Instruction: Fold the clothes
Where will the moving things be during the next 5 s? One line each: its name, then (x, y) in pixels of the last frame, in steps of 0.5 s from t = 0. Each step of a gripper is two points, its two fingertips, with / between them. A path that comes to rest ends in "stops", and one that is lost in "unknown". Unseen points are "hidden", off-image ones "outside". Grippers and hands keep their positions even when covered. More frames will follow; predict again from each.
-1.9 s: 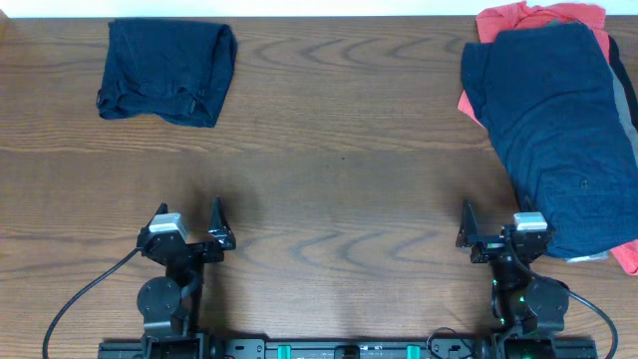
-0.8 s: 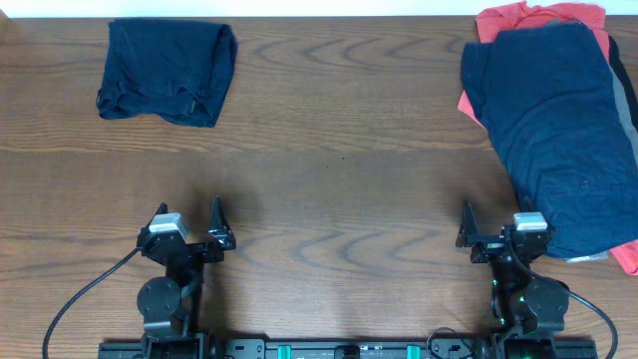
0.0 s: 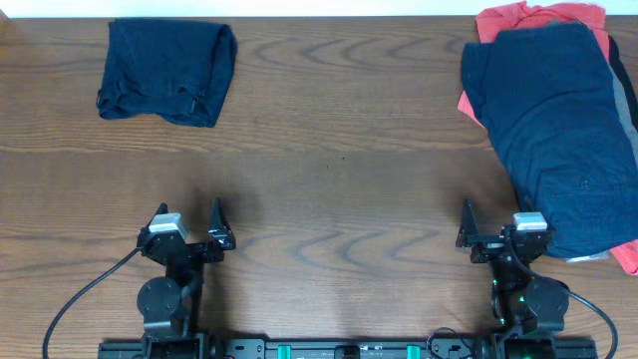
robot's left gripper: (167, 205)/(217, 199) (167, 205)/(217, 199) (167, 205)/(217, 199) (174, 202)/(224, 199) (168, 173)/(221, 168) (188, 176)/(235, 168) (193, 175)/(238, 167) (193, 172)/(238, 164) stops
robot's right gripper: (467, 200)/(522, 197) (467, 200)/(522, 197) (467, 200)/(522, 197) (477, 189)/(538, 185) (492, 146)/(558, 142) (467, 116)/(521, 113) (613, 138)/outside outside outside outside (633, 214)/(633, 214)

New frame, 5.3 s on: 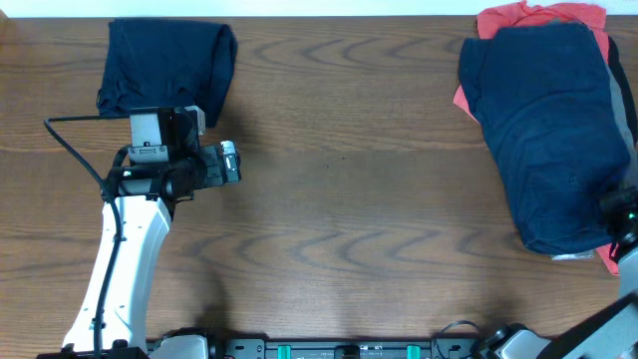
navy blue shorts: (548, 133) (546, 132) (465, 132) (396, 140) (350, 166) (341, 172) (341, 172) (341, 172) (341, 172) (347, 173) (347, 175)
robot's left gripper: (192, 165)/(238, 158) (192, 164)/(238, 157) (191, 153)/(237, 146) (191, 152)/(237, 145) (192, 157)/(238, 150) (201, 201)/(245, 194) (234, 229)/(272, 227) (233, 241)/(271, 236) (233, 210)/(277, 206) (220, 143)/(263, 138) (221, 119)/(258, 116)
robot's right gripper: (619, 196)/(619, 196) (608, 201)/(608, 201) (472, 129)/(472, 129) (288, 214)/(298, 206) (324, 204)/(368, 183) (381, 220)/(430, 221) (403, 232)/(450, 243) (403, 227)/(446, 238) (408, 222)/(449, 231) (423, 210)/(465, 223) (412, 187)/(456, 196)

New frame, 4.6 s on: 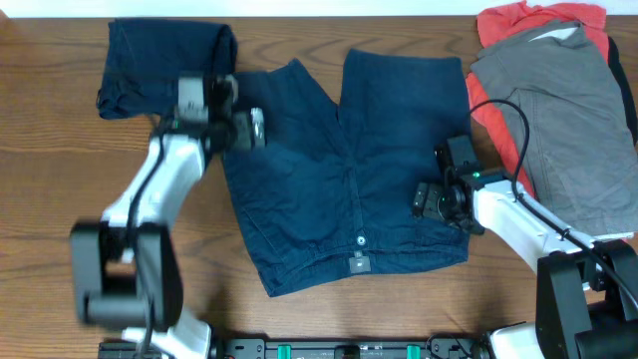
navy blue shorts: (348, 174) (347, 175) (347, 177) (301, 192) (283, 194) (280, 194) (288, 183) (315, 158) (330, 146) (335, 143) (335, 143)
robot's left gripper: (223, 126)/(265, 122) (219, 122)/(256, 119) (228, 150)/(229, 150) (168, 215)/(169, 215) (147, 204)/(164, 187) (113, 174)/(143, 150) (131, 153)/(166, 135) (167, 136)/(203, 124) (196, 143)/(230, 135) (174, 149)/(225, 142) (174, 204)/(220, 178)
robot's right gripper: (420, 208)/(463, 220) (411, 183)/(454, 192) (410, 181)/(451, 188) (404, 157)/(442, 162) (399, 186)/(433, 189) (406, 214)/(412, 214) (423, 166)/(423, 166) (431, 90)/(432, 90) (438, 60)/(459, 62) (434, 60)/(485, 65) (425, 122)/(482, 133)

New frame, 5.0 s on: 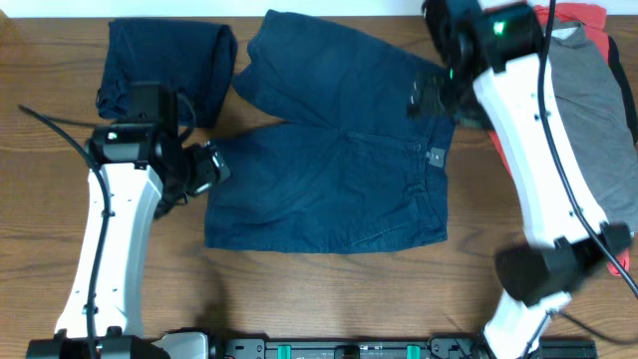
navy blue shorts: (335, 143) (335, 143) (335, 143) (335, 143) (339, 149) (343, 157) (350, 170) (354, 160) (358, 150) stops
robot's left gripper: (174, 204)/(220, 178) (196, 252)/(225, 216) (204, 251)/(217, 227) (208, 234)/(209, 233) (209, 234)/(209, 233) (203, 240)/(204, 239) (190, 205)/(191, 204) (224, 110)/(224, 109) (254, 93)/(261, 88) (230, 118)/(267, 100) (231, 117)/(273, 119)
robot's right gripper: (425, 122)/(482, 133) (407, 197)/(450, 215) (403, 223)/(440, 240) (405, 236)/(436, 255) (431, 238)/(431, 238) (456, 244)/(456, 244) (469, 236)/(469, 236) (469, 181)/(469, 181) (473, 146)/(480, 152) (452, 139)/(495, 159) (443, 173)/(490, 189)

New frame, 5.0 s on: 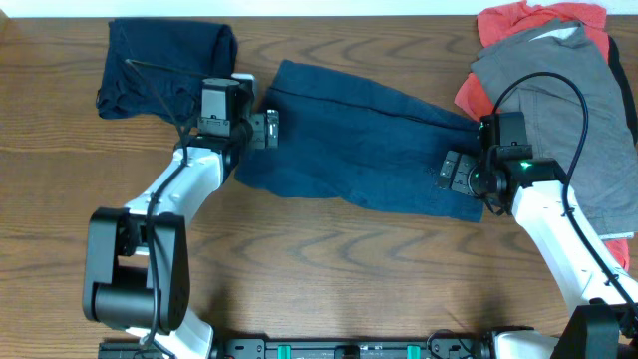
navy blue shorts: (360, 146) (360, 146) (347, 152) (337, 158) (338, 159) (340, 158) (342, 158) (325, 158) (303, 158) (319, 149) (328, 148)
robot's left gripper: (231, 117)/(273, 119) (237, 133)/(277, 142) (254, 154)/(255, 154) (232, 185)/(233, 184) (232, 185)/(233, 184) (232, 185)/(233, 184) (233, 185)/(234, 184) (235, 184)/(236, 184) (235, 184)/(236, 184) (241, 183)/(242, 183) (258, 184)/(259, 184)
robot's right gripper: (443, 173)/(490, 189) (443, 171)/(488, 185) (440, 168)/(483, 183) (452, 150)/(494, 165) (447, 161)/(461, 165) (448, 164)/(448, 164) (463, 149)/(463, 149) (417, 123)/(417, 123) (330, 122)/(330, 122) (371, 94)/(371, 94) (420, 93)/(420, 93)

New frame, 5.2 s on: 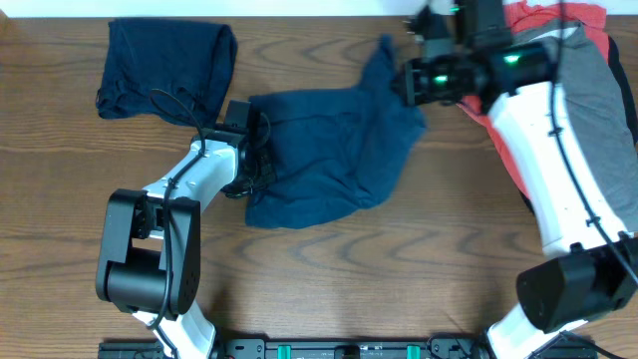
navy blue shorts: (330, 149) (307, 164) (294, 171) (284, 175) (272, 178) (268, 178) (271, 177) (280, 172) (296, 163) (309, 155) (293, 156)
robot's left gripper: (258, 184)/(259, 184) (258, 184)/(259, 184) (239, 199)/(241, 199) (218, 186)/(234, 177) (149, 191)/(162, 177) (156, 190)/(170, 177) (191, 201)/(226, 178) (220, 198)/(249, 174) (257, 158)/(269, 152) (270, 153)/(271, 153) (251, 142)/(252, 142)
robot's right gripper: (388, 84)/(388, 84) (284, 117)/(284, 117) (279, 116)/(279, 116) (269, 114)/(269, 114) (220, 156)/(221, 156) (217, 175)/(252, 149) (347, 83)/(394, 74) (360, 81)/(407, 72) (361, 81)/(408, 72) (363, 83)/(410, 74) (371, 83)/(419, 75)

